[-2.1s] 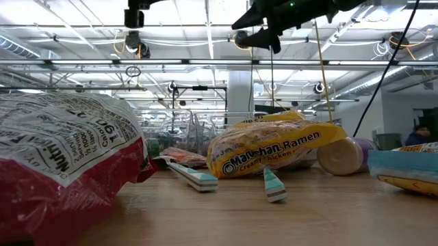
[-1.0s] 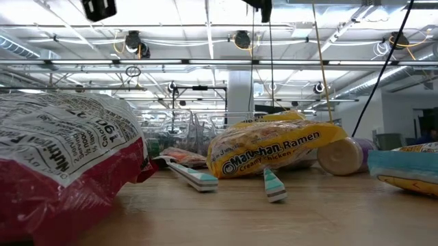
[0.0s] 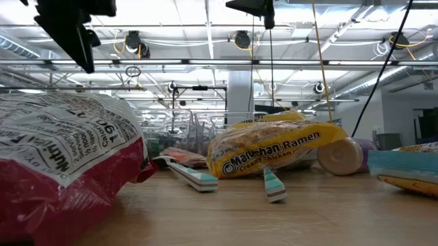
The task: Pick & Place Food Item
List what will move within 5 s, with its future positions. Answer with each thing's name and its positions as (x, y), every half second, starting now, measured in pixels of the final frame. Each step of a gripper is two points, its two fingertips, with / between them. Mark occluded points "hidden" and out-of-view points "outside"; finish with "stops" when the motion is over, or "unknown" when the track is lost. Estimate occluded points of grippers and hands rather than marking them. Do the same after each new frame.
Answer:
teal and white toothbrush: (188, 174) (188, 174) (188, 174) (188, 174) (198, 177) (225, 185) (254, 193) (284, 202) stops
robot's left gripper: (95, 74)/(88, 66) (103, 105)/(89, 102) (103, 126)/(89, 126) (99, 143)/(84, 144) (97, 147)/(86, 149) (97, 144)/(90, 143) (119, 107)/(113, 96) (100, 116)/(92, 108) (108, 123)/(103, 120) (112, 118)/(107, 113) (105, 92)/(108, 90)
robot's right gripper: outside/(226, 6) outside/(220, 12) outside/(240, 4) outside/(242, 10) outside/(242, 11) outside/(242, 12) outside/(242, 11) outside/(242, 10) outside/(240, 14) stops

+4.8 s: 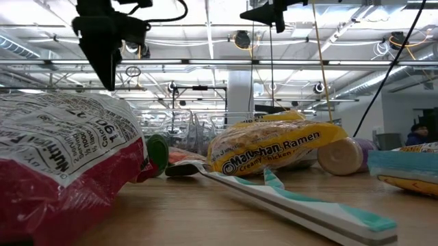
red spice bottle with black cap: hidden hidden hidden hidden hidden hidden hidden hidden hidden (162, 48) (193, 26)
robot's left gripper: (111, 92)/(107, 88) (97, 97)/(106, 95) (75, 109)/(91, 111) (58, 129)/(80, 131) (69, 135)/(87, 137) (64, 144)/(81, 148) (63, 148)/(75, 152) (68, 134)/(78, 137) (106, 104)/(116, 104) (168, 56)/(176, 46) (203, 23)/(206, 9)
robot's right gripper: outside/(240, 16) outside/(240, 16) (235, 2)/(241, 21) (235, 5)/(241, 23) (236, 5)/(241, 24) (236, 9)/(242, 27) (236, 9)/(242, 27) (236, 9)/(242, 27) (236, 9)/(242, 27) (222, 1)/(230, 13) (216, 7)/(230, 16)

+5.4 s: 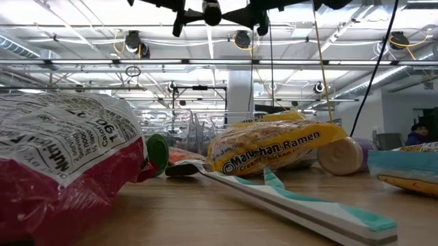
red spice bottle with black cap: (211, 12) (218, 6) (219, 5) (218, 7) (221, 8) (224, 7) (224, 8) (225, 10) (222, 11) (218, 9) (215, 7)
robot's left gripper: (213, 15)/(216, 1) (219, 4)/outside (219, 2)/outside (218, 5)/outside (216, 13)/outside (217, 12)/outside (216, 17)/outside (217, 15)/outside (215, 6)/outside (222, 19)/outside (215, 28)/outside
robot's right gripper: outside/(223, 18) outside/(220, 19) outside/(218, 17) outside/(218, 15) outside/(224, 15) (225, 2)/(230, 17) (227, 9)/(231, 23) (237, 14)/(238, 30) (240, 14)/(239, 28) (236, 12)/(234, 26) (233, 8)/(231, 21)

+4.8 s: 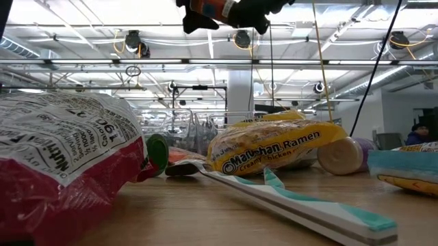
red spice bottle with black cap: (216, 8) (214, 6) (215, 8) (214, 9) (226, 2) hidden hidden hidden hidden hidden hidden
robot's left gripper: (216, 27)/outside (215, 27)/(215, 0) (215, 21)/(215, 4) (215, 20)/(215, 3) (215, 11)/outside outside outside outside outside outside outside
robot's right gripper: (235, 10)/(233, 24) (233, 8)/(231, 21) (233, 9)/(231, 22) (234, 4)/(232, 21) outside/(248, 2) outside outside outside outside outside outside

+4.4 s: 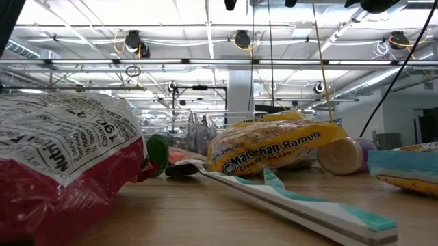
red spice bottle with black cap: hidden hidden (249, 0) (244, 0) (240, 0) (241, 3) (243, 8) (245, 13) (238, 12) (234, 10) (234, 8)
robot's left gripper: outside outside outside (229, 10)/outside (229, 10)/outside (234, 10)/outside (227, 23)/(229, 9) (224, 12)/outside (230, 3)/outside stops
robot's right gripper: outside outside outside outside outside outside outside/(247, 1) (244, 3)/(245, 15) (236, 1)/(236, 14) outside/(231, 8) outside/(231, 6)

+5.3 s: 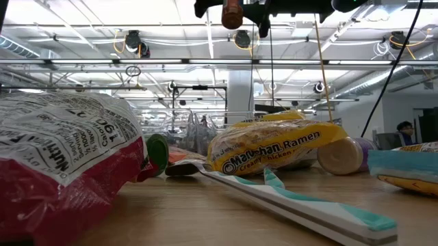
red spice bottle with black cap: (233, 6) (233, 7) (231, 8) (233, 10) (232, 8) (231, 5) (231, 7) (231, 7) (231, 7) (223, 8) (204, 8)
robot's left gripper: (231, 0)/outside (233, 1)/outside (233, 1)/outside (231, 1)/outside outside outside outside (243, 1)/outside (244, 0)/outside (243, 2)/outside (212, 2)/outside

